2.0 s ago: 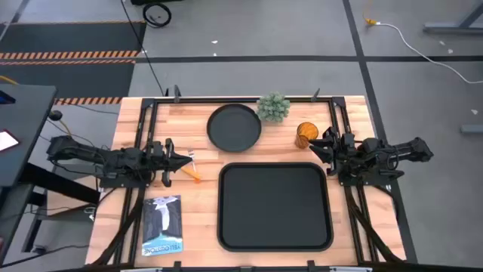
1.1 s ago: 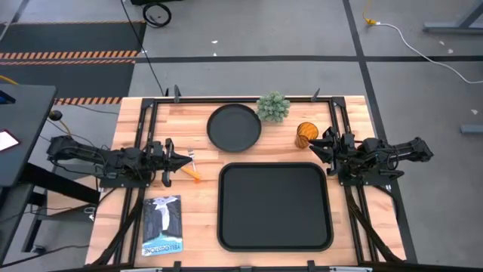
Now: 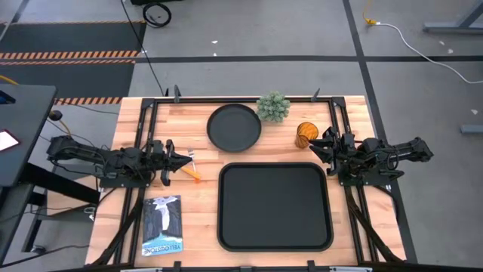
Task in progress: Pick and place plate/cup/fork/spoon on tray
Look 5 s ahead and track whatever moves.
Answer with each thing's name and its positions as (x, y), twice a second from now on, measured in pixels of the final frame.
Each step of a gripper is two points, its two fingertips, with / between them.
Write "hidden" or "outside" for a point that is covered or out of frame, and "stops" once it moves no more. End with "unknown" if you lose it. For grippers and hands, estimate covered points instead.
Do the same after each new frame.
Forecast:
robot's left gripper: (192, 159)/(192, 159) (187, 146)/(187, 147) (182, 135)/(182, 135) (183, 137)/(183, 137) (182, 136)/(182, 136) (183, 135)/(184, 137) stops
robot's right gripper: (310, 146)/(309, 141) (316, 128)/(317, 124) (312, 119)/(315, 117) (305, 118)/(308, 116) (301, 120)/(306, 117) (301, 123)/(306, 117) (304, 126)/(307, 121) (305, 128)/(308, 122) (305, 127)/(306, 125) (305, 127)/(305, 127) (306, 130)/(306, 129)

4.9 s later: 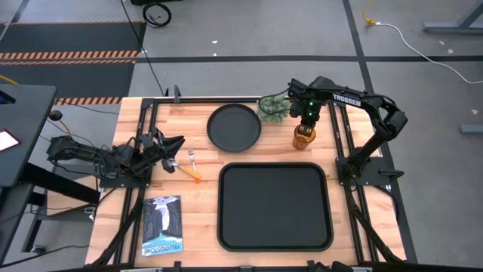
amber plastic cup: (303, 138) (303, 135) (292, 142) (291, 159) (302, 172) (313, 175) stops
robot's left gripper: (184, 137)/(185, 139) (183, 135)/(184, 138) (183, 135)/(184, 138) (183, 135)/(184, 138) (183, 135)/(184, 138) (183, 135)/(184, 138) (183, 135)/(184, 137) (184, 136)/(185, 140) (187, 139)/(189, 144) (193, 137)/(197, 142) (194, 135)/(199, 139)
robot's right gripper: (306, 129)/(306, 129) (304, 127)/(304, 127) (295, 134)/(295, 134) (293, 150)/(293, 149) (304, 163)/(305, 162) (317, 167)/(318, 167) (320, 168)/(321, 166) (318, 169)/(320, 164) (314, 161)/(316, 154) (294, 144)/(297, 137) (284, 144)/(287, 137)

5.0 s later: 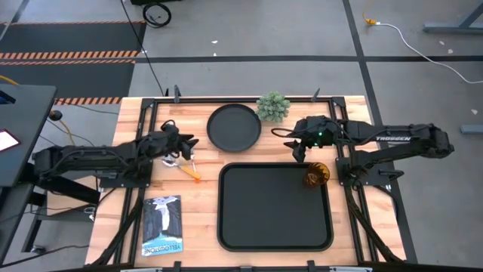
round black plate: (234, 128) (234, 128) (234, 128) (234, 128) (233, 130) (232, 135) (232, 135) (232, 135) (232, 139) (246, 166) (259, 186)
robot's left gripper: (194, 135)/(199, 139) (195, 129)/(200, 132) (201, 123)/(207, 125) (207, 125)/(212, 127) (207, 126)/(211, 127) (209, 127)/(210, 128) (210, 124)/(211, 124) (214, 116)/(214, 116) (217, 121)/(218, 121) (234, 144)/(234, 144) (244, 159)/(244, 160)
robot's right gripper: (284, 144)/(287, 137) (280, 143)/(283, 136) (278, 144)/(281, 135) (275, 145)/(277, 137) (272, 147)/(274, 138) (272, 147)/(275, 138) (273, 147)/(275, 139) (273, 147)/(275, 139) (274, 139)/(277, 131) (277, 133)/(279, 125) (283, 128)/(286, 120)

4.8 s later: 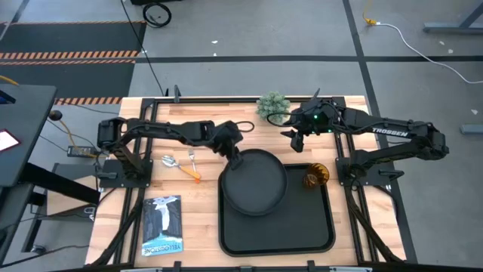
round black plate: (254, 182) (265, 193) (275, 204) (285, 212) stops
robot's left gripper: (241, 154)/(241, 154) (253, 173)/(254, 173) (269, 184)/(269, 185) (270, 183)/(270, 184) (270, 180)/(273, 185) (260, 177)/(262, 183) (245, 175)/(247, 179) (239, 172)/(240, 175) (220, 162)/(222, 165) (205, 156)/(206, 156) (196, 154)/(199, 154)
robot's right gripper: (281, 133)/(283, 126) (284, 128)/(287, 120) (283, 135)/(285, 127) (283, 138)/(285, 130) (283, 138)/(284, 130) (283, 138)/(284, 130) (283, 139)/(284, 130) (281, 134)/(283, 125) (273, 138)/(274, 129) (272, 156)/(272, 146) (272, 162)/(271, 152)

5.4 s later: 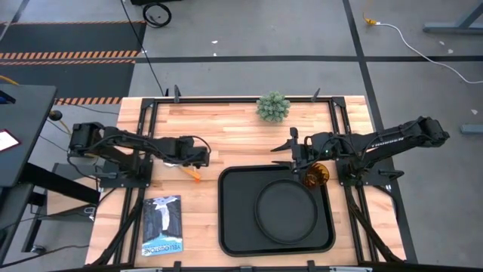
fork with orange handle: (194, 165) (195, 165) (196, 164) (197, 163) (205, 159) (217, 157) (233, 175) (235, 195) (240, 202) (243, 206) (247, 208)
robot's left gripper: (191, 158)/(197, 159) (190, 162)/(197, 163) (194, 163)/(197, 163) (202, 159)/(203, 159) (207, 153)/(208, 153) (219, 151)/(219, 151) (235, 173)/(235, 173) (238, 193)/(239, 194) (243, 199)/(244, 199) (244, 202)/(245, 202) (249, 202)/(250, 202)
robot's right gripper: (272, 162)/(271, 152) (272, 162)/(271, 152) (272, 163)/(271, 153) (272, 164)/(271, 154) (272, 164)/(270, 154) (272, 164)/(271, 154) (276, 167)/(275, 157) (278, 170)/(276, 160) (279, 172)/(277, 163) (281, 181)/(278, 171) (282, 183)/(280, 173)

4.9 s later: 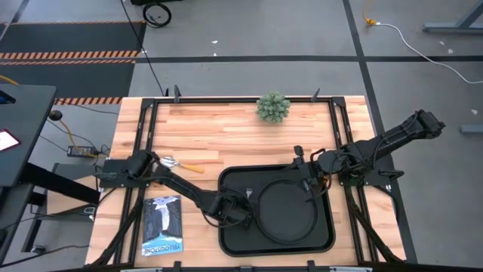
robot's left gripper: (247, 201)/(248, 201) (250, 204)/(251, 204) (251, 205)/(252, 205) (251, 205)/(252, 205) (250, 206)/(252, 207) (249, 208)/(253, 209) (248, 214)/(252, 215) (247, 223)/(251, 225) (245, 227)/(248, 230) (249, 228)/(252, 231) (251, 226)/(254, 229)

